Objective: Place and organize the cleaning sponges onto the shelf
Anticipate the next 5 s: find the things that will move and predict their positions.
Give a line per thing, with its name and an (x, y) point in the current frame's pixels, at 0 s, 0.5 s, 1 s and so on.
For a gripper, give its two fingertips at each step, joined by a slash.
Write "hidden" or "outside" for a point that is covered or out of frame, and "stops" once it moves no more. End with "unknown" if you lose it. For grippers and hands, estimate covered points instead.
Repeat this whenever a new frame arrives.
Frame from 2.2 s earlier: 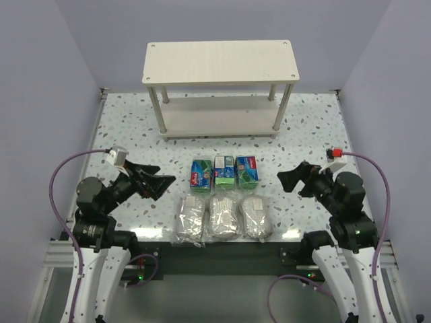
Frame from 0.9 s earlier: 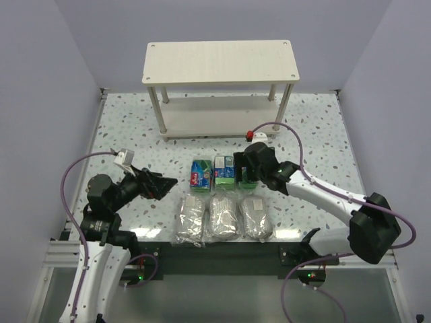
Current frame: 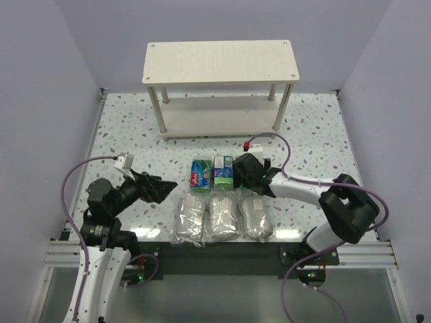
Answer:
blue-green sponge pack with red logo: (247, 172) (247, 161) (244, 137) hidden hidden (244, 119) (244, 120) (244, 119) (244, 116) (243, 112) (243, 112)
robot's right gripper: (239, 179)/(260, 178) (243, 174)/(260, 173) (234, 145)/(252, 144) (233, 127)/(250, 127) (233, 119)/(253, 119) (239, 122)/(261, 123) (254, 125)/(257, 126) (248, 143)/(248, 143) (240, 131)/(241, 131) (240, 139)/(242, 139) (227, 170)/(248, 167)

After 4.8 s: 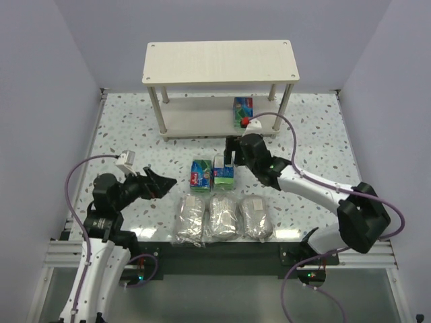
blue-green sponge pack with red logo: (201, 174) (201, 174) (201, 174) (201, 174) (201, 174) (203, 174) (202, 161) (189, 124) (188, 113) stops
robot's left gripper: (160, 179)/(175, 180) (175, 175)/(195, 175) (186, 176)/(207, 179) (192, 175)/(214, 177) (188, 173)/(209, 175) (192, 179)/(211, 182) (191, 167)/(209, 170) (181, 131)/(199, 132) (180, 115)/(197, 116) (177, 118)/(198, 119) (165, 121)/(188, 117)
robot's right gripper: (225, 152)/(244, 150) (239, 173)/(263, 171) (251, 176)/(275, 176) (252, 179)/(277, 179) (254, 183)/(278, 182) (254, 184)/(278, 183) (254, 185)/(279, 184) stops

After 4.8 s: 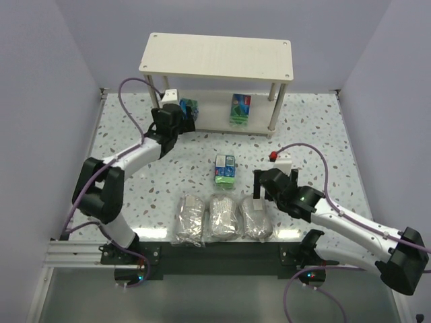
blue-green sponge pack with white label: (225, 171) (225, 171) (225, 171) (225, 171) (225, 171) (225, 171) (226, 171) (218, 162) (214, 139) (216, 118) (215, 114)
robot's left gripper: (167, 122)/(189, 120) (181, 135)/(181, 135) (186, 130)/(186, 130) (187, 121)/(188, 121) (202, 148)/(218, 148) (211, 172)/(219, 173) (212, 179)/(225, 180) (217, 174)/(218, 174) (206, 152)/(209, 152) (204, 128)/(205, 128) (206, 119)/(208, 119)

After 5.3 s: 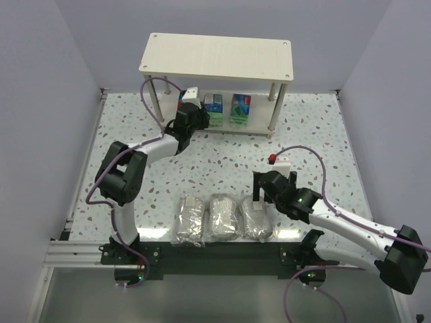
silver sponge pack in clear plastic: (256, 217) (256, 217) (256, 217) (256, 217) (256, 217) (256, 217) (256, 217) (255, 215) (250, 203) (245, 188) (244, 170)
silver sponge pack in clear plastic: (224, 216) (224, 216) (224, 216) (224, 216) (224, 216) (224, 216) (224, 216) (223, 215) (217, 210) (213, 205) (211, 201)
robot's left gripper: (202, 115)/(208, 115) (188, 118)/(208, 117) (176, 126)/(179, 125) (153, 113)/(167, 110) (146, 105)/(163, 103) (154, 102)/(159, 102) (150, 113)/(162, 112) (156, 132)/(176, 128) (167, 159)/(184, 158) (165, 166)/(182, 165) (165, 167)/(181, 166)
robot's right gripper: (257, 189)/(281, 188) (256, 189)/(280, 188) (254, 179)/(279, 179) (255, 169)/(279, 171) (258, 170)/(283, 172) (259, 171)/(284, 174) (259, 177)/(283, 179) (255, 203)/(275, 203) (251, 216)/(271, 216) (234, 179)/(255, 175) (253, 160)/(278, 161)

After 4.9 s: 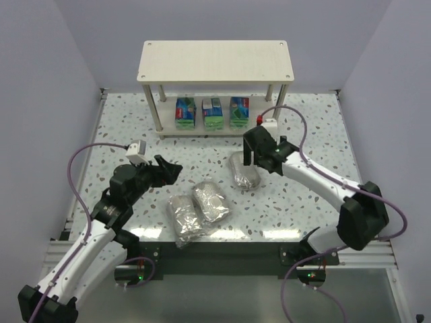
silver sponge pack in clear plastic: (244, 170) (243, 169) (243, 169) (245, 169) (251, 164) (250, 127) (249, 65) (259, 46) (258, 48) stops
robot's left gripper: (164, 167)/(181, 166) (166, 169)/(182, 168) (165, 171)/(182, 170) (165, 172)/(182, 171) (165, 172)/(182, 171) (165, 172)/(181, 171) (164, 173)/(181, 172) (163, 173)/(180, 172) (163, 173)/(180, 172) (164, 174)/(181, 173) (172, 181)/(188, 178)
robot's right gripper: (252, 159)/(276, 158) (248, 178)/(267, 190) (247, 184)/(257, 200) (246, 181)/(250, 191) (255, 180)/(255, 180) (251, 145)/(251, 146) (256, 82)/(256, 83) (261, 62)/(261, 62) (262, 54)/(264, 66) (270, 81)/(275, 92) (228, 212)/(240, 215)

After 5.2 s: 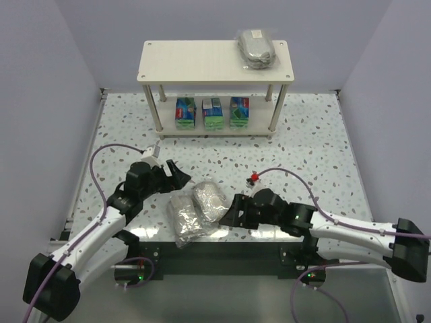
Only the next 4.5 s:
silver sponge pack in clear plastic: (211, 201) (211, 201) (213, 198) (216, 191) (222, 121) (213, 54) (211, 47) (213, 52) stops
robot's left gripper: (174, 179)/(189, 177) (174, 176)/(189, 174) (173, 177)/(188, 175) (171, 179)/(186, 177) (165, 178)/(182, 176) (164, 179)/(180, 176) (164, 179)/(180, 176) (163, 179)/(180, 176) (163, 179)/(180, 176) (173, 180)/(173, 180)
robot's right gripper: (220, 222)/(233, 223) (211, 219)/(224, 225) (217, 211)/(220, 214) (224, 207)/(224, 207) (226, 155)/(226, 155) (214, 66)/(214, 67) (214, 65)/(215, 65) (210, 57)/(217, 68) (214, 97)/(224, 103) (204, 242)/(204, 242)

